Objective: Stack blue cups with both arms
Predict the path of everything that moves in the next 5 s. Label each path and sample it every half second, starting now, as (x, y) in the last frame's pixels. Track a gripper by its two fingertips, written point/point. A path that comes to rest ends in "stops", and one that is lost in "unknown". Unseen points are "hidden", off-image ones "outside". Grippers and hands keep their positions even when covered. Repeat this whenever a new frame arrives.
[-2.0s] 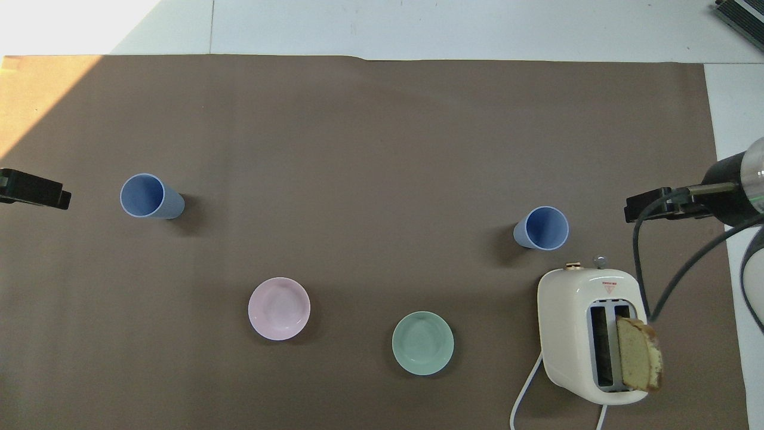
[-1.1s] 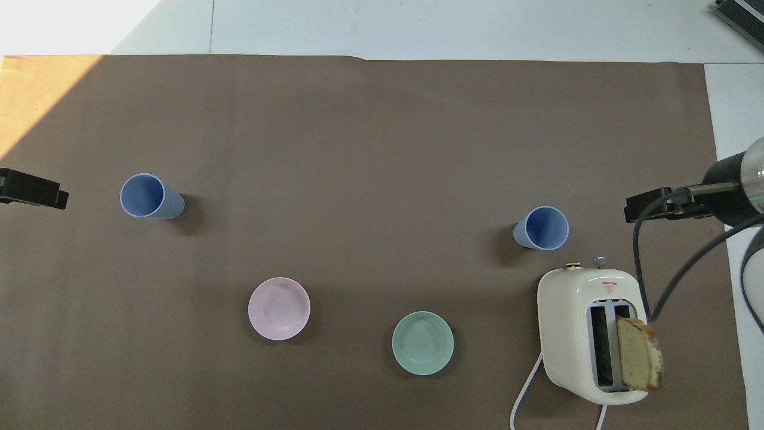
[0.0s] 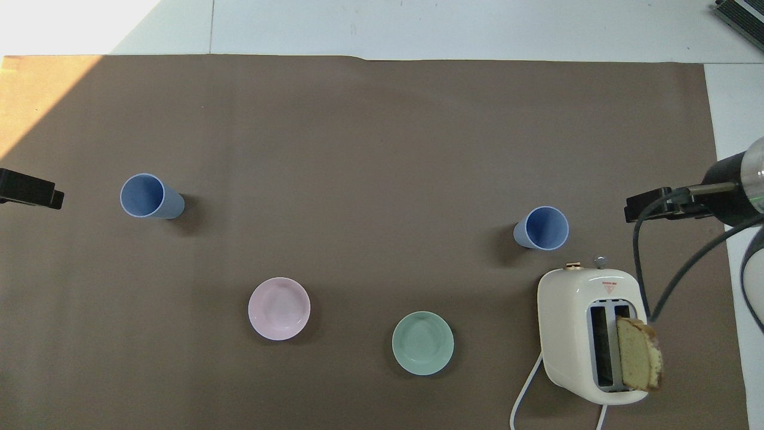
robot's left gripper: (53, 199)/outside (49, 199)/outside (49, 199)/outside (48, 199)/outside (45, 199)/outside (45, 199)/outside (46, 201)/outside (61, 200)/outside (84, 197)/(25, 192) (101, 195)/(48, 190) (129, 192)/(85, 189)

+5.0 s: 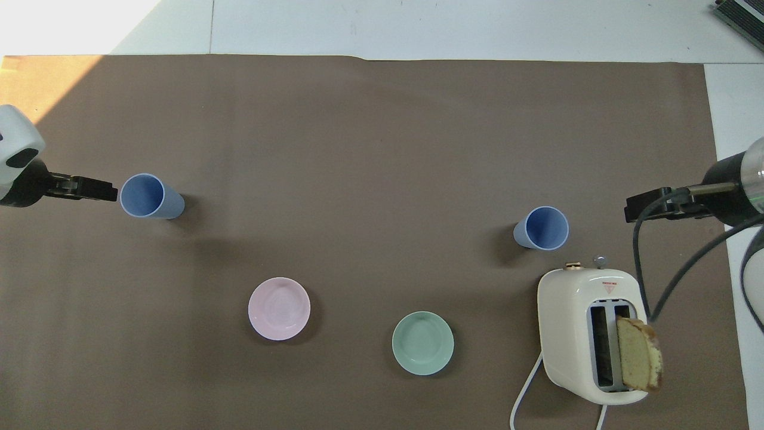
blue cup: (150, 197) (150, 197) (149, 188) (236, 197) (352, 231) (380, 244) stops
robot's left gripper: (130, 192)/(86, 189) (140, 198)/(114, 196) (125, 185)/(123, 184) (212, 192)/(210, 191) (337, 229)/(335, 228) (365, 239)/(348, 238) (345, 209)/(298, 211) (207, 187)/(152, 185) (73, 176)/(8, 171) (46, 188)/outside (49, 203)/outside
robot's right gripper: (694, 211)/(631, 215) (694, 211)/(631, 214) (694, 211)/(631, 214) (694, 211)/(631, 214) (694, 211)/(631, 214) (694, 211)/(631, 214) (699, 211)/(636, 214) (699, 211)/(635, 214) (668, 224)/(614, 224) (617, 217)/(570, 219) (590, 224)/(547, 226)

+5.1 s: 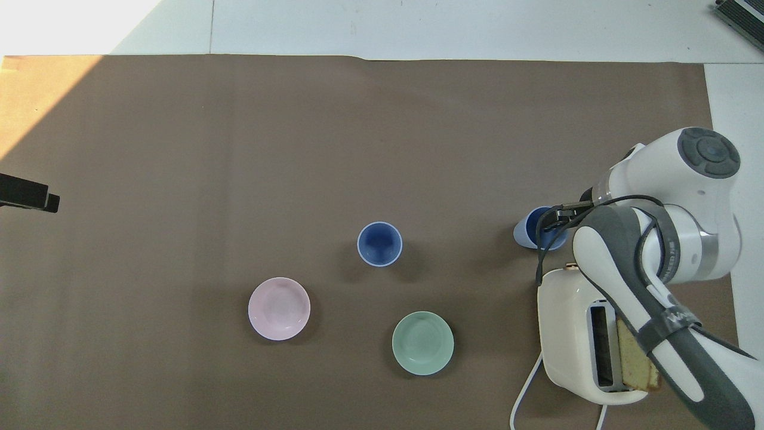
blue cup: (542, 228) (542, 228) (542, 217) (538, 202) (472, 204) (408, 231) (396, 236) (388, 239) (381, 245) (383, 242) (388, 244)
robot's right gripper: (589, 224)/(546, 227) (569, 229)/(556, 230) (561, 219)/(558, 219) (523, 200)/(521, 200) (438, 228)/(435, 227) (426, 242)/(423, 241) (420, 244)/(418, 243) (404, 254)/(402, 253) (406, 252)/(404, 251) (409, 247)/(407, 246) (415, 250)/(401, 246)

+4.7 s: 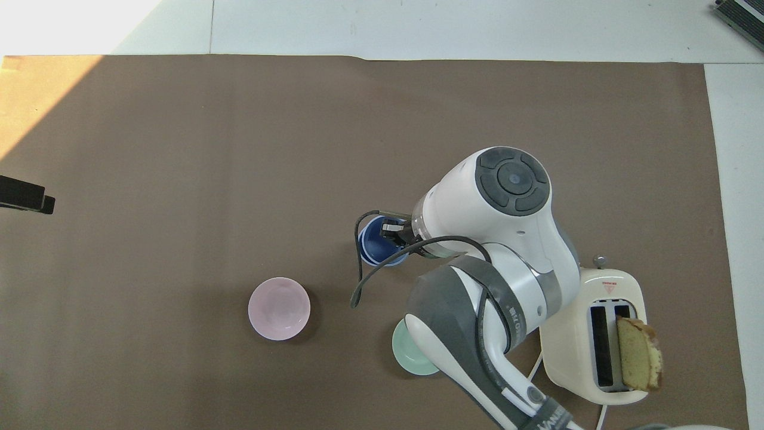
robot's right gripper: (409, 248)/(406, 248) (424, 252)/(393, 244) (433, 250)/(385, 238) (531, 202)/(473, 195) (669, 183)/(600, 191) (648, 205)/(585, 214) (666, 203)/(602, 209) (666, 203)/(602, 209) (665, 203)/(601, 209) (669, 201)/(604, 207) (661, 201)/(596, 208)

